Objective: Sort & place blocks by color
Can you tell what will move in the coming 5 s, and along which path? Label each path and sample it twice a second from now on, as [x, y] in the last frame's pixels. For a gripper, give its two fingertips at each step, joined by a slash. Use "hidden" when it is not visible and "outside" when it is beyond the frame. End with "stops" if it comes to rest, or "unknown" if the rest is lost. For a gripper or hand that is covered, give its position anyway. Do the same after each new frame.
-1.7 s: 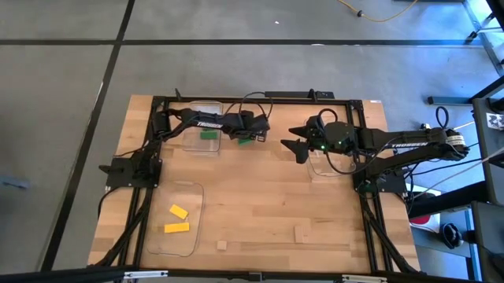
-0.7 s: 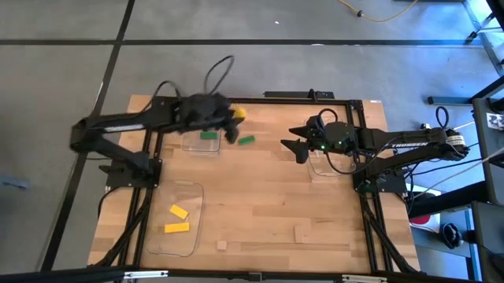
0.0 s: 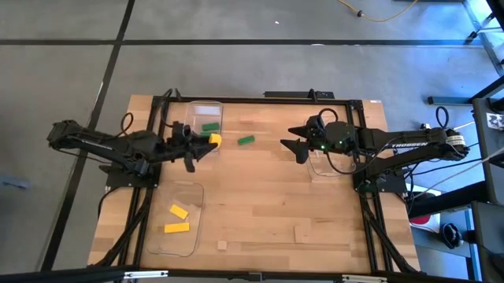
yellow rounded block: [215, 140] [210, 170] hidden hidden hidden hidden hidden [178, 219] stops
robot's left gripper: [217, 139]/[218, 144] [218, 156]/[217, 161] [185, 222]/[184, 228] [179, 219]/[179, 226] [180, 218]/[179, 227] [177, 219]/[177, 230] [190, 181]/[191, 191] [185, 134]/[186, 145] [214, 126]/[214, 137] [220, 113]/[223, 121] [235, 130]/[237, 139]

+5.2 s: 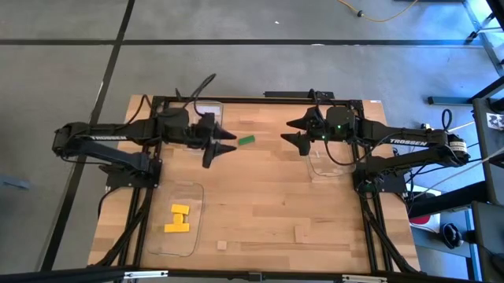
small wooden cube: [222, 245] [222, 245] hidden hidden hidden hidden hidden [249, 133] [250, 128] [247, 123] [248, 124]
robot's left gripper: [237, 138]/[237, 148] [236, 163]/[236, 173] [229, 205]/[228, 218] [223, 236]/[221, 254] [225, 238]/[224, 255] [221, 235]/[221, 251] [224, 223]/[225, 230] [251, 132]/[252, 138] [253, 125]/[253, 132] [255, 122]/[256, 128] [256, 122]/[257, 127]
robot's right gripper: [281, 135]/[287, 124] [282, 129]/[290, 119] [282, 130]/[290, 119] [282, 130]/[290, 119] [283, 131]/[290, 119] [283, 131]/[291, 119] [283, 131]/[291, 119] [278, 139]/[281, 129] [251, 123]/[251, 130] [248, 119]/[246, 126] [248, 122]/[246, 128]

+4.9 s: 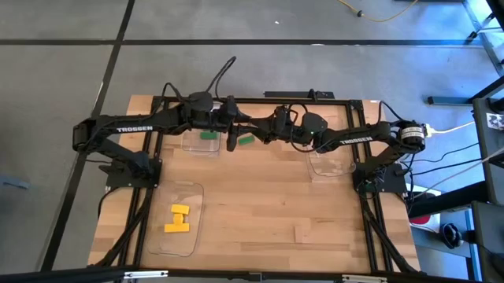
small wooden cube: [248, 123] [250, 124] [250, 125] [250, 127] [250, 129] [250, 129] [267, 116] [299, 118] hidden [320, 140] [318, 140]
robot's left gripper: [257, 122]/[257, 128] [257, 124]/[258, 130] [257, 123]/[258, 129] [257, 127]/[258, 133] [257, 133]/[257, 139] [257, 130]/[257, 137] [253, 112]/[254, 124] [250, 94]/[253, 105] [244, 77]/[244, 88] [244, 79]/[242, 90] [240, 75]/[237, 86]
robot's right gripper: [249, 120]/[246, 127] [247, 127]/[246, 130] [247, 128]/[246, 131] [248, 126]/[246, 130] [247, 126]/[245, 131] [248, 127]/[246, 131] [258, 115]/[255, 117] [297, 114]/[299, 113] [321, 135]/[326, 133] [316, 141]/[321, 139] [313, 141]/[322, 138]

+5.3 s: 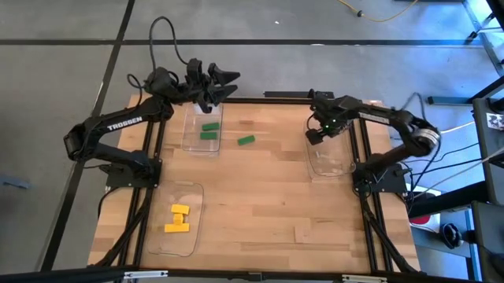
green rectangular block: [247, 140] [247, 140] [247, 140] [247, 140] [247, 134] [248, 127] [244, 120] [233, 112] [227, 107] stops
robot's left gripper: [240, 75]/[237, 86] [245, 90]/[244, 101] [248, 104]/[253, 114] [246, 127]/[251, 137] [240, 135]/[246, 146] [239, 141]/[240, 144] [250, 113]/[251, 116] [232, 110]/[233, 114] stops
robot's right gripper: [316, 142]/[328, 137] [303, 127]/[304, 116] [300, 123]/[301, 108] stops

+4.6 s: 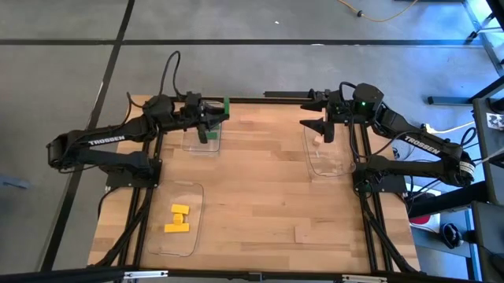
green rectangular block: [227, 107] [227, 107] hidden [205, 127] stops
robot's left gripper: [229, 111]/[229, 115] [229, 111]/[229, 114] [201, 110]/[204, 112] [202, 128]/[205, 129] [204, 131]/[208, 132] [203, 122]/[213, 124] [214, 83]/[218, 92] [219, 98]/[220, 109] [217, 95]/[218, 106] [216, 94]/[216, 104] [215, 92]/[216, 101]
robot's right gripper: [300, 121]/[301, 107] [300, 121]/[301, 107] [300, 121]/[301, 107] [300, 122]/[301, 108] [300, 122]/[301, 108] [300, 122]/[301, 108] [300, 121]/[301, 107] [300, 119]/[301, 105] [291, 117]/[293, 108] [252, 119]/[256, 106] [248, 121]/[251, 109]

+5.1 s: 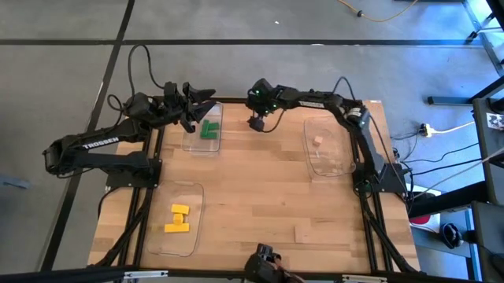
robot's left gripper: [215, 91]/[216, 101] [215, 91]/[215, 100] [215, 91]/[215, 100] [215, 91]/[215, 100] [215, 90]/[216, 99] [215, 90]/[216, 99] [216, 91]/[216, 99] [216, 91]/[215, 97] [230, 98]/[237, 103] [244, 102]/[253, 108] [246, 110]/[254, 115]
robot's right gripper: [248, 122]/[251, 110] [248, 115]/[249, 115] [249, 118]/[249, 118] [250, 121]/[250, 121] [248, 116]/[248, 116] [240, 121]/[240, 121] [245, 116]/[245, 116] [254, 112]/[254, 112] [271, 99]/[271, 99] [291, 100]/[291, 100] [298, 108]/[298, 108]

